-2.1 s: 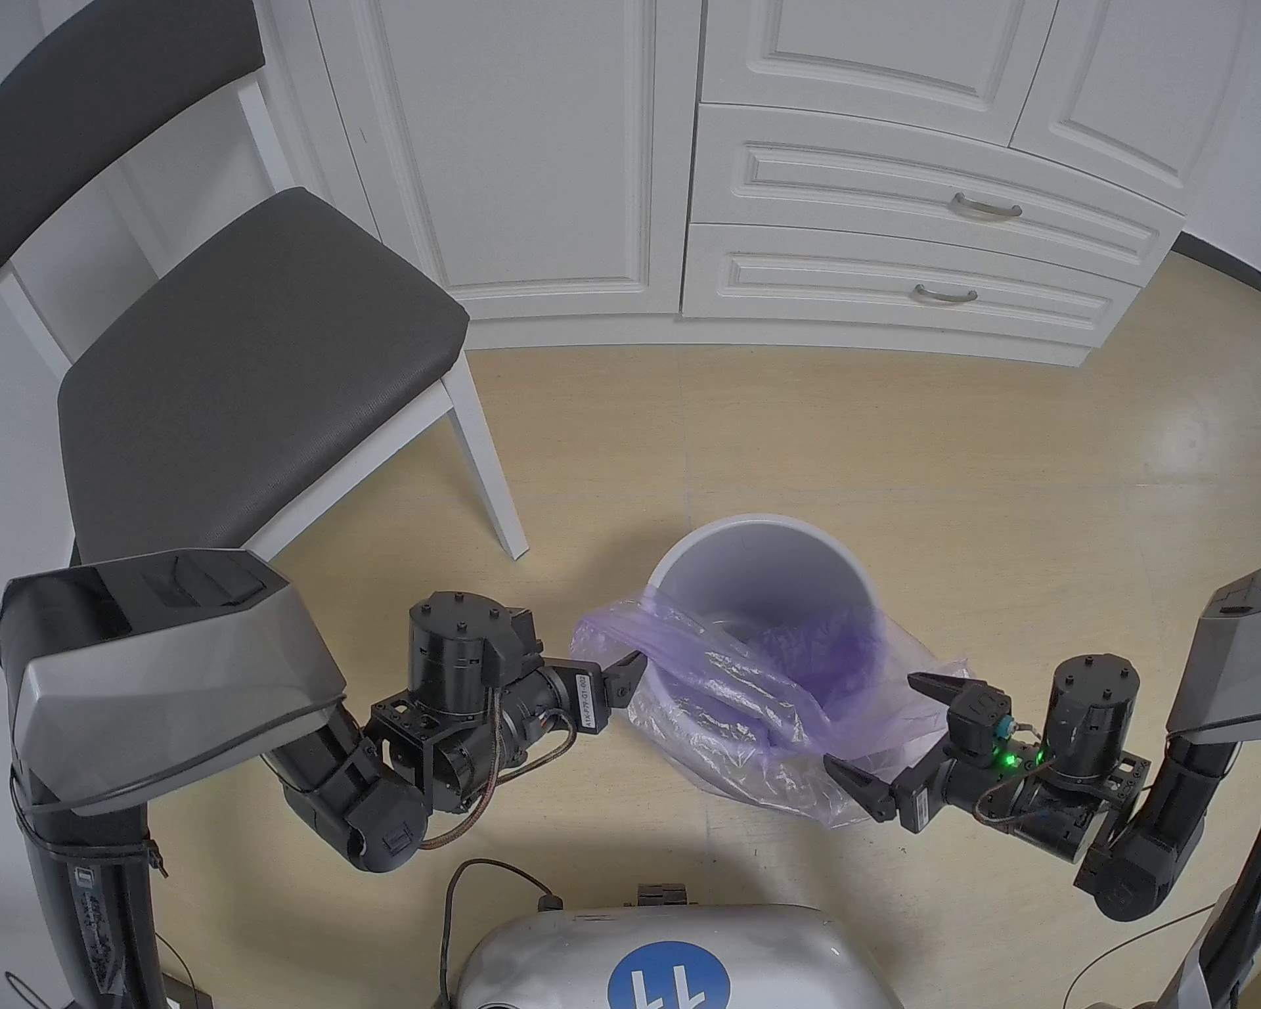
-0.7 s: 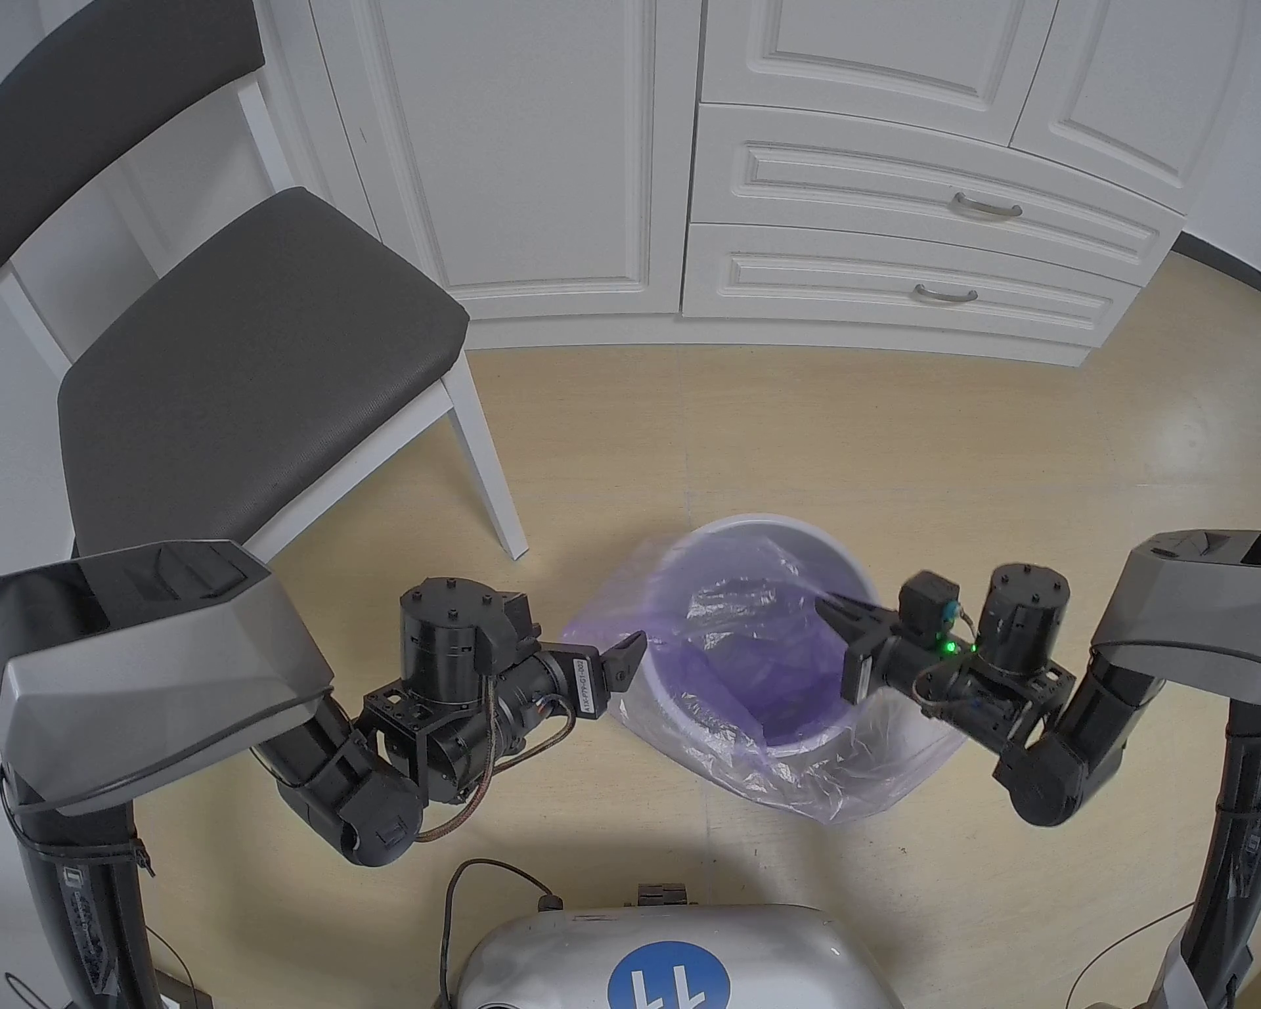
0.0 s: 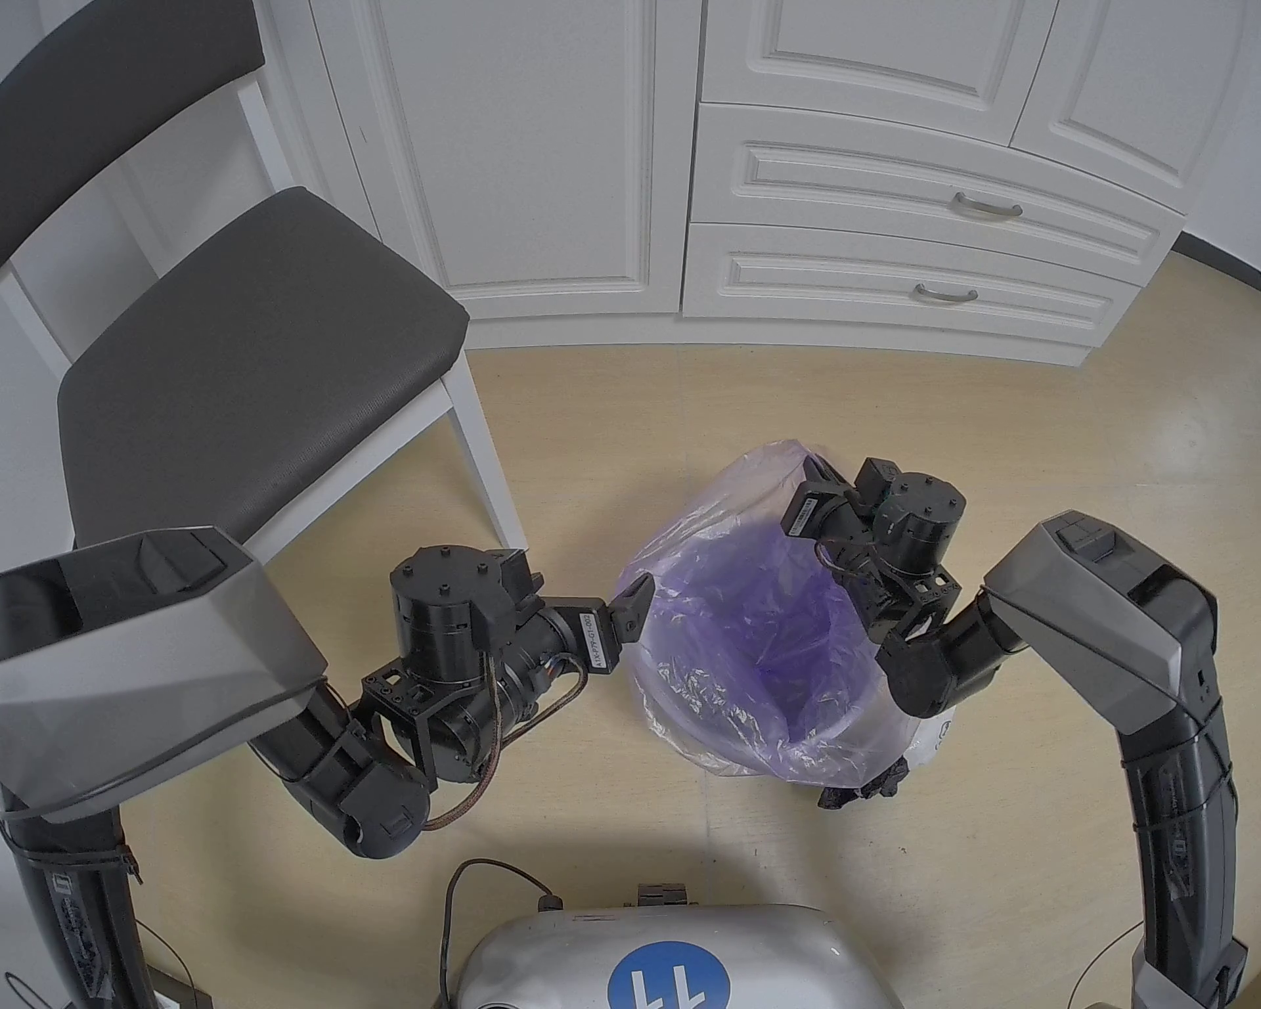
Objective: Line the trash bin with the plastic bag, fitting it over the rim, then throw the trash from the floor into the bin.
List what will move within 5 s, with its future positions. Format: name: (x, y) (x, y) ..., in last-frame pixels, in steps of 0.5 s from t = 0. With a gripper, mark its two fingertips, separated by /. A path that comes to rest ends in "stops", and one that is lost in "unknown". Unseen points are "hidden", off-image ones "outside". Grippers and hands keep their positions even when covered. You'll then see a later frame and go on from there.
purple plastic bag: (772, 623) (775, 633) (778, 642) (774, 642) (775, 642) (775, 644) (758, 653) (747, 676) stops
robot's left gripper: (542, 586)/(647, 586) (549, 580)/(654, 581) (553, 583)/(661, 585) (582, 609)/(693, 617) (587, 618)/(697, 622) (538, 586)/(635, 572) (525, 590)/(616, 571) (506, 629)/(594, 612) (505, 582)/(603, 560) (569, 637)/(682, 637) (615, 647)/(724, 659)
robot's right gripper: (809, 461)/(813, 462) (768, 495)/(847, 507) (788, 517)/(871, 522) (828, 548)/(915, 537) (857, 583)/(941, 559) (889, 578)/(966, 564) (882, 581)/(953, 580) (876, 615)/(946, 612) (912, 564)/(984, 563) (925, 575)/(1000, 559) (944, 587)/(1015, 569)

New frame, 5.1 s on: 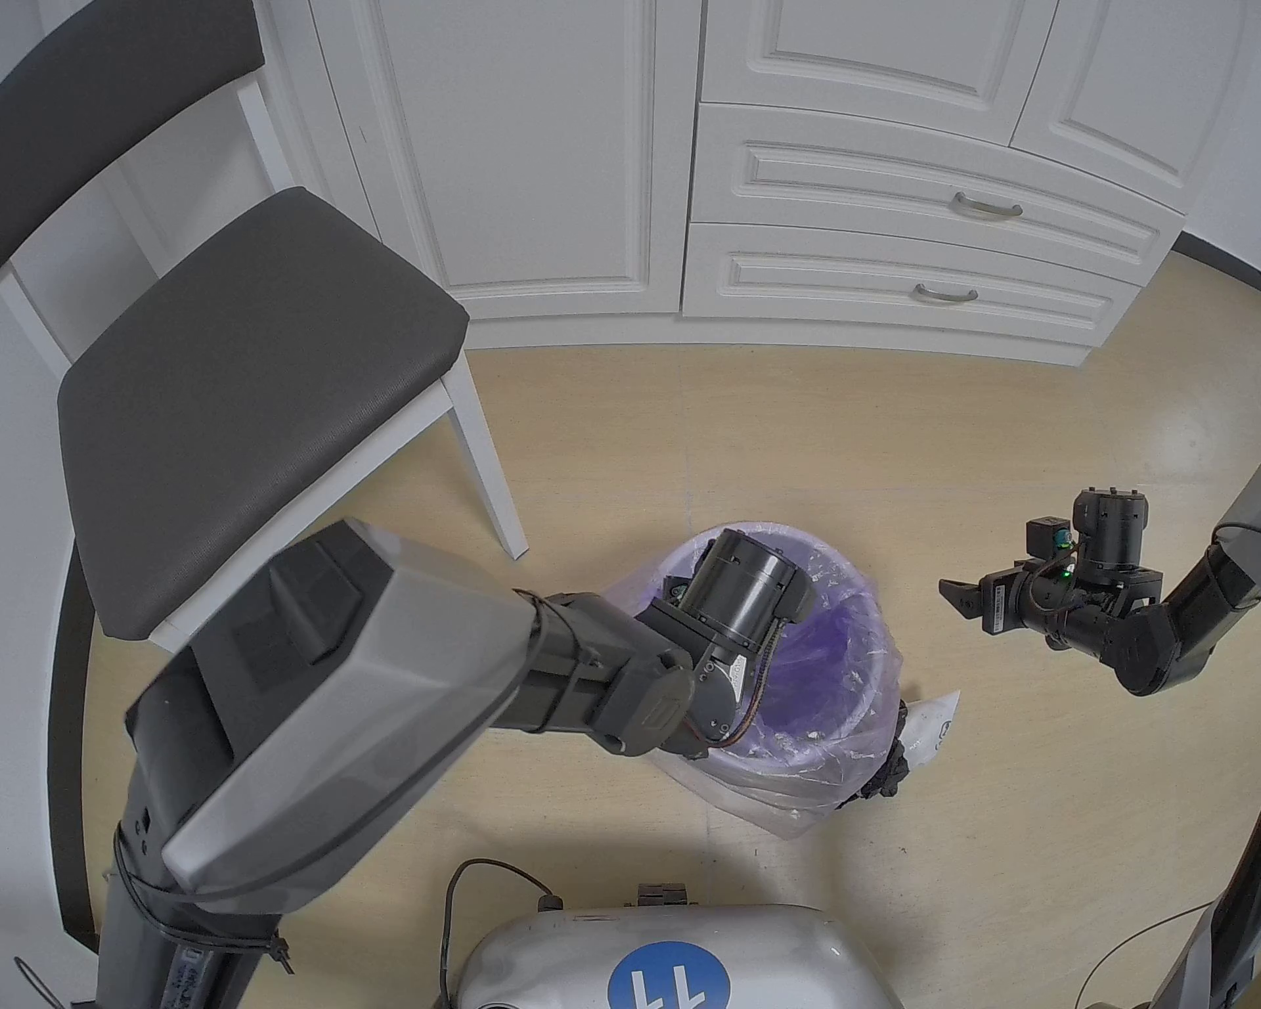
robot's left gripper: (612, 651)/(720, 664) (597, 689)/(704, 705) (583, 747)/(696, 758) (558, 753)/(659, 757) (520, 716)/(612, 705) (519, 712)/(613, 699) (516, 711)/(613, 696) (524, 666)/(614, 653) (539, 673)/(620, 660) (500, 671)/(580, 656) (483, 662)/(575, 650)
robot's right gripper: (945, 586)/(1016, 568) (950, 584)/(1020, 566) (956, 580)/(1025, 563) (953, 588)/(1022, 571) (938, 615)/(1005, 596) (900, 666)/(963, 646) (844, 663)/(904, 669) (842, 670)/(900, 676) (840, 669)/(898, 675) (857, 669)/(916, 671) (916, 634)/(977, 629)

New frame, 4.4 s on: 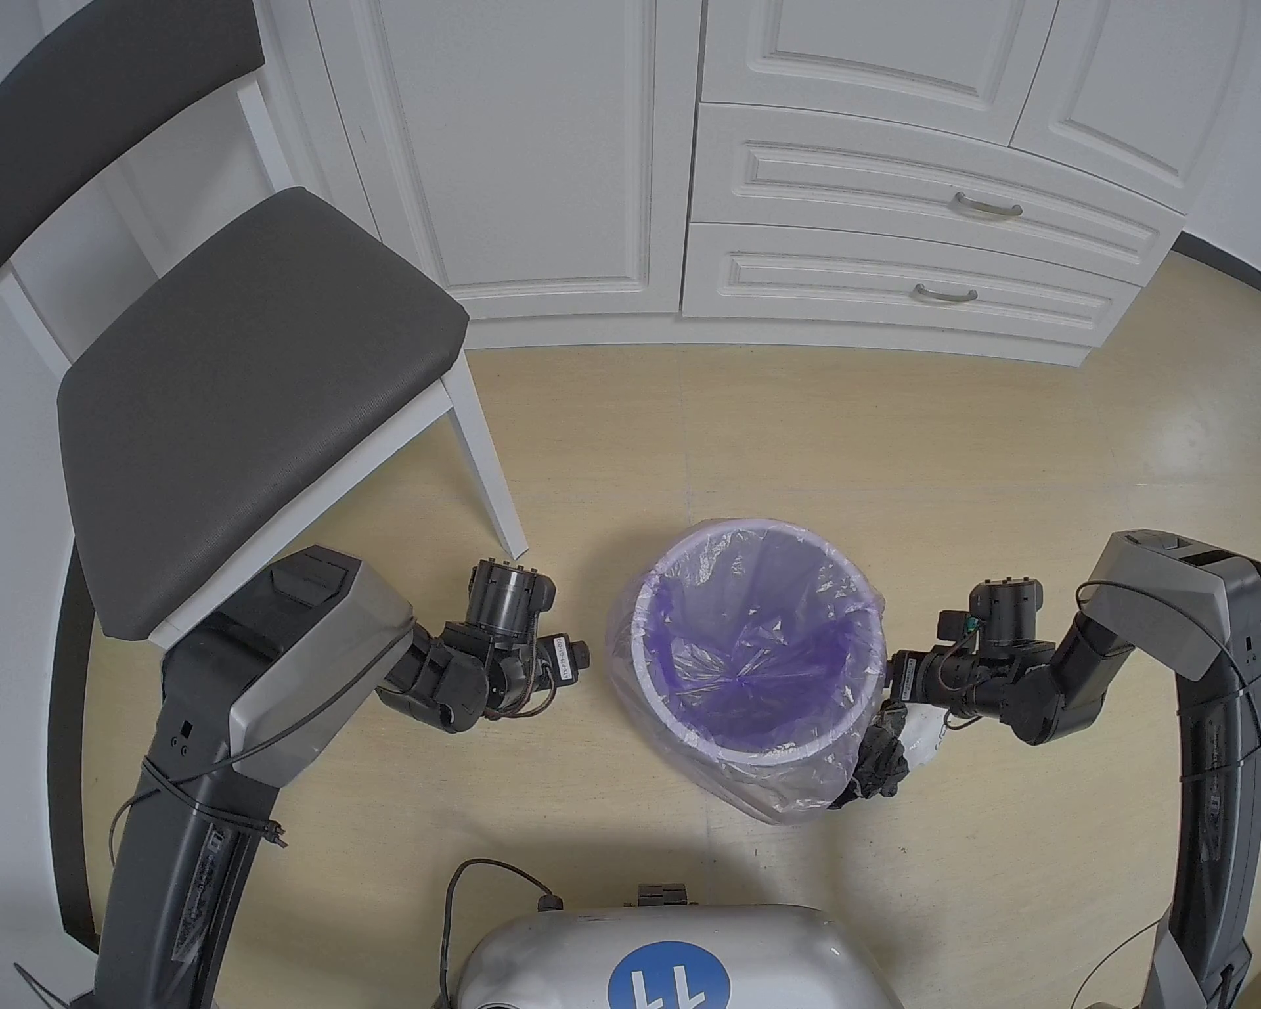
robot's left gripper: (504, 672)/(583, 657) (492, 661)/(581, 647) (446, 662)/(548, 654) (417, 669)/(533, 667) (407, 622)/(532, 614) (435, 620)/(560, 620) (450, 670)/(580, 691) (439, 680)/(567, 697) (440, 666)/(570, 680) (441, 662)/(572, 679) (417, 633)/(545, 657)
robot's right gripper: (850, 669)/(909, 673) (905, 635)/(965, 631) (961, 608)/(1023, 600) (997, 637)/(1064, 618) (1022, 668)/(1096, 643) (1029, 701)/(1112, 662) (1042, 695)/(1124, 660) (1045, 693)/(1126, 657) (1040, 703)/(1119, 668) (1036, 710)/(1114, 681) (1017, 706)/(1093, 688)

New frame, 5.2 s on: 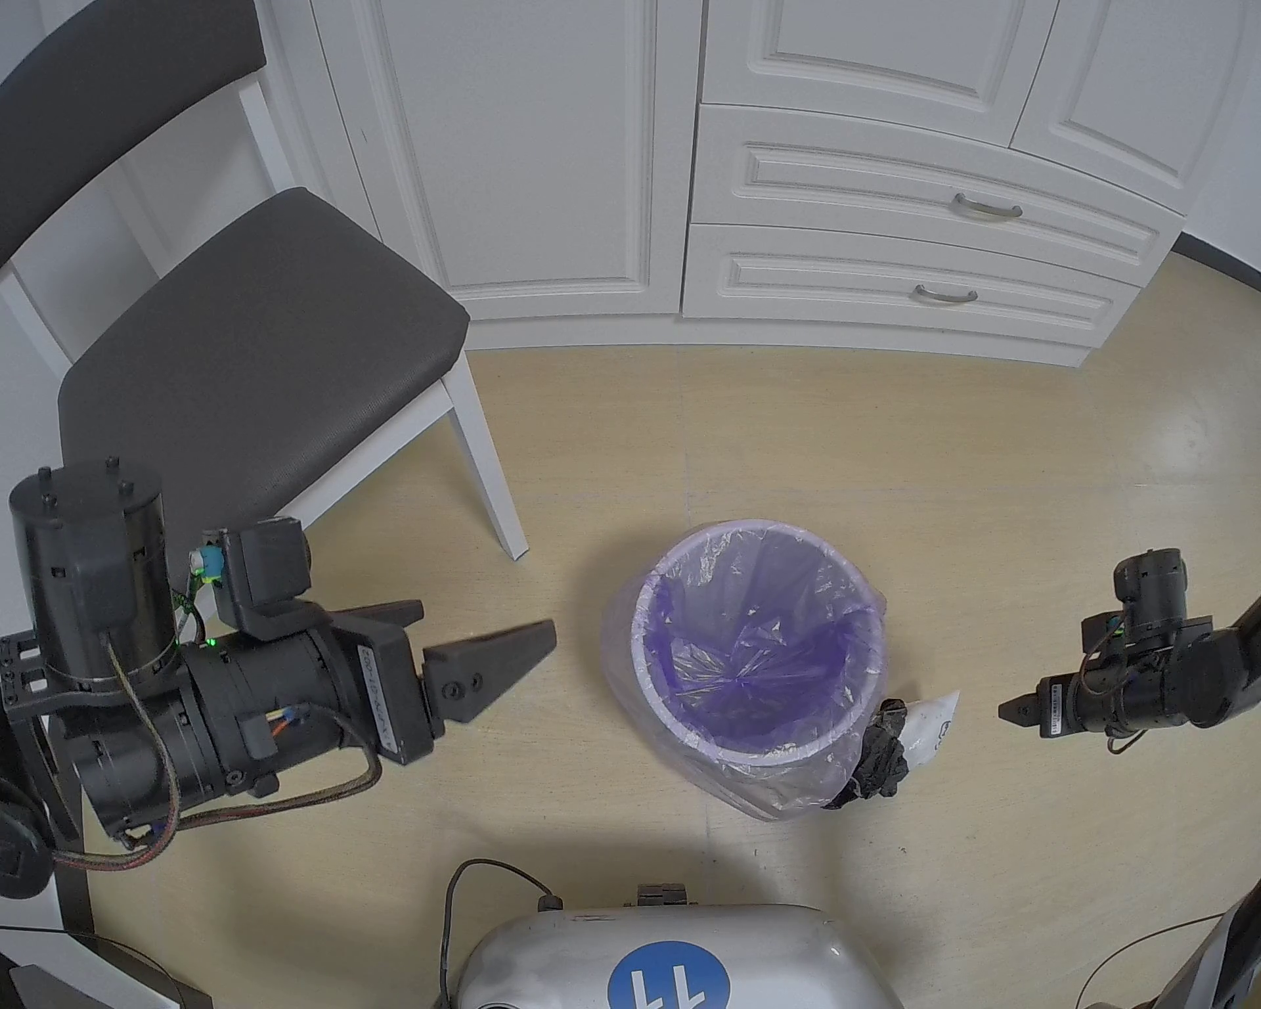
purple plastic bag: (749, 666) (748, 648) (747, 637) stops
white round trash bin: (757, 644) (755, 625) (755, 613) stops
crumpled black bag with white label: (889, 747) (887, 731) (887, 721) (887, 723) (895, 734) (916, 743) (950, 724) (1002, 680) (1072, 627) (1042, 562) (983, 511)
robot's left gripper: (423, 618)/(550, 637) (443, 588)/(559, 597) (438, 589)/(554, 596) (426, 563)/(540, 565) (425, 558)/(537, 554) (418, 559)/(530, 557) (417, 557)/(531, 557) (407, 553)/(523, 557) (363, 506)/(482, 520) (304, 442)/(430, 442) (308, 435)/(436, 436)
robot's right gripper: (1006, 712)/(1079, 700) (957, 738)/(1023, 742) (918, 687)/(978, 710) (888, 701)/(950, 721) (911, 718)/(915, 719) (930, 728)/(933, 729) (963, 694)/(967, 695) (1007, 653)/(1011, 653) (1090, 597)/(1094, 597) (1071, 535)/(1075, 535) (1045, 507)/(1050, 507)

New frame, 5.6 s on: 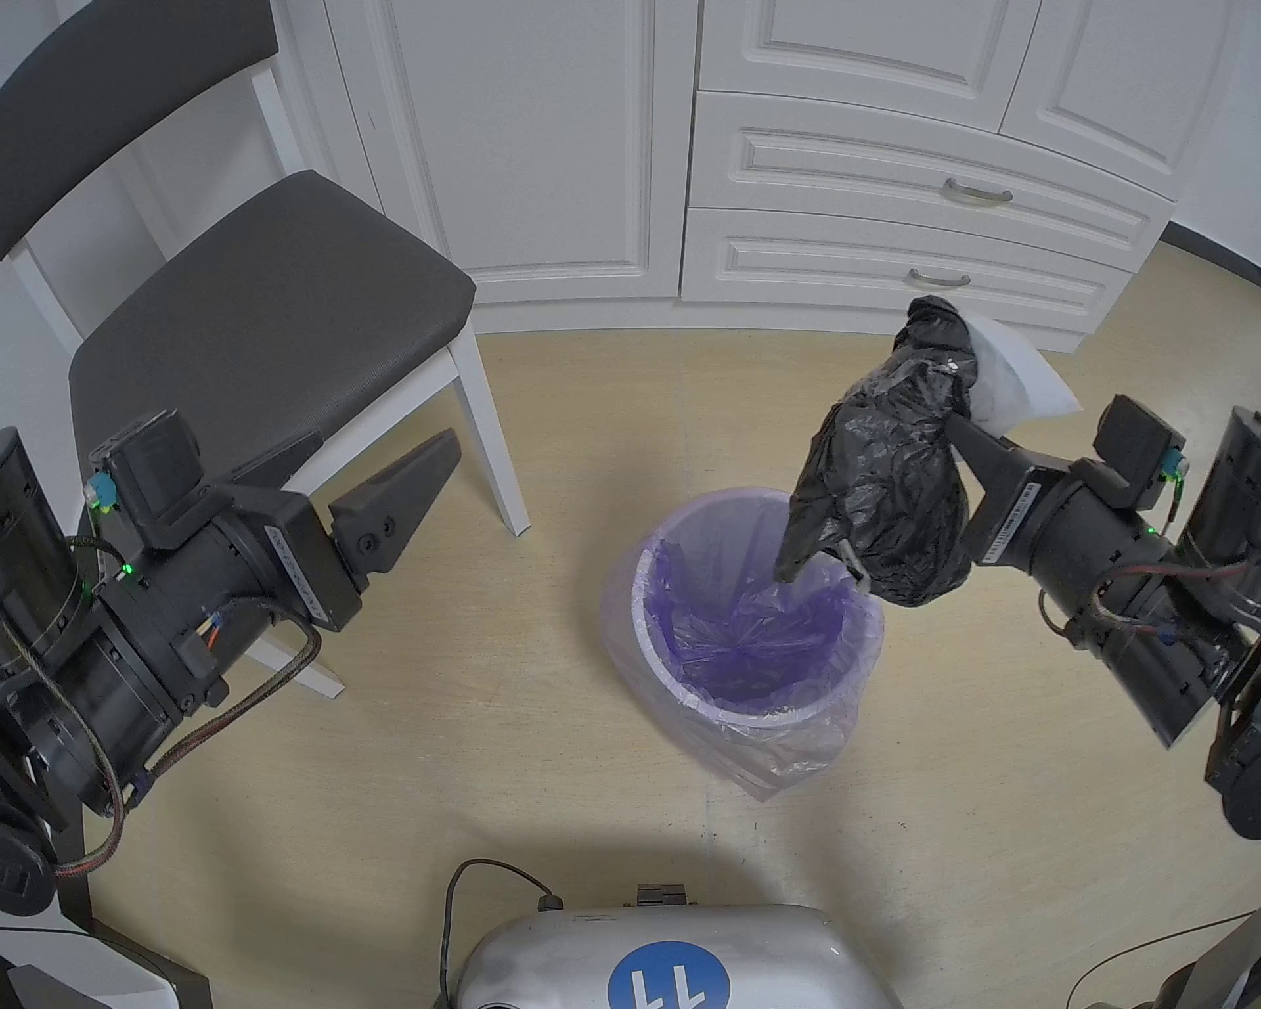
crumpled black bag with white label: (912, 451) (796, 461) (731, 526) (743, 558) (755, 589) (766, 619) (772, 601) (778, 583) (768, 637) stops
robot's left gripper: (323, 445)/(453, 449) (330, 451)/(460, 456) (333, 455)/(464, 462) stops
robot's right gripper: (952, 422)/(958, 424) (842, 435)/(849, 437) (768, 507)/(775, 508) (790, 541)/(796, 541) (790, 585)/(795, 584) (779, 609)/(785, 609) (781, 603)/(786, 603) (797, 573)/(802, 574) (783, 629)/(788, 629) (791, 595)/(796, 595) (790, 612)/(795, 613)

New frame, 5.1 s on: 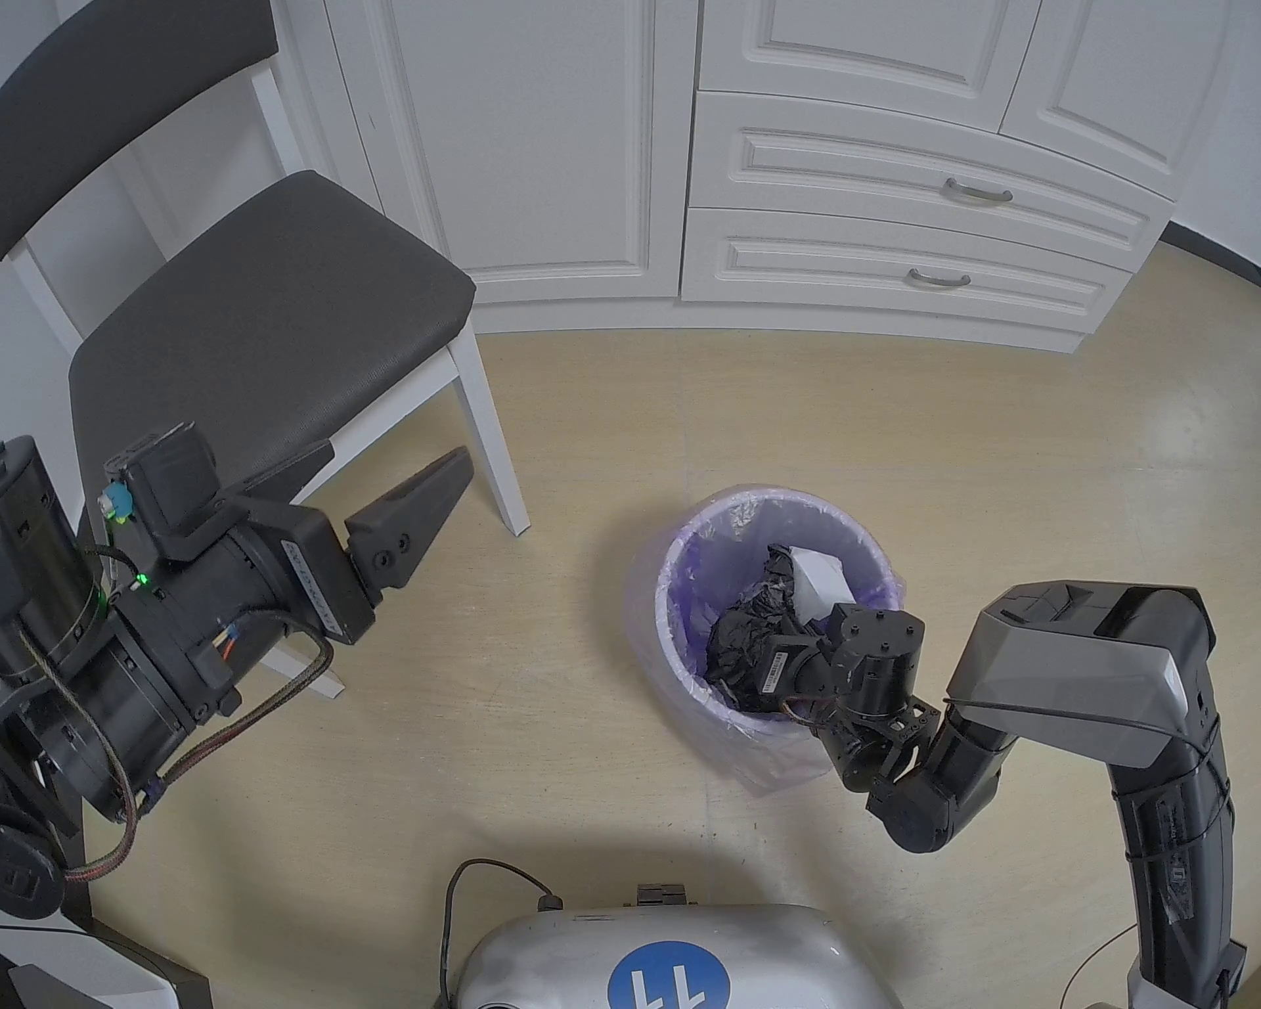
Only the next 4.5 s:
purple plastic bag: (766, 635) (774, 635) (782, 635) (787, 637) (788, 642) (792, 637) (785, 635) (777, 631) (775, 625) (774, 621)
crumpled black bag with white label: (776, 631) (771, 633) (766, 635) (760, 641) (753, 652) (761, 642) (761, 638) (761, 628) (766, 611) (768, 601)
robot's right gripper: (788, 618)/(793, 619) (771, 635)/(776, 635) (773, 634)/(778, 634) (771, 643)/(776, 643) (763, 659)/(768, 659) (764, 655)/(769, 655) (758, 650)/(763, 650) (761, 643)/(766, 643) (766, 618)/(771, 618) (781, 597)/(786, 597)

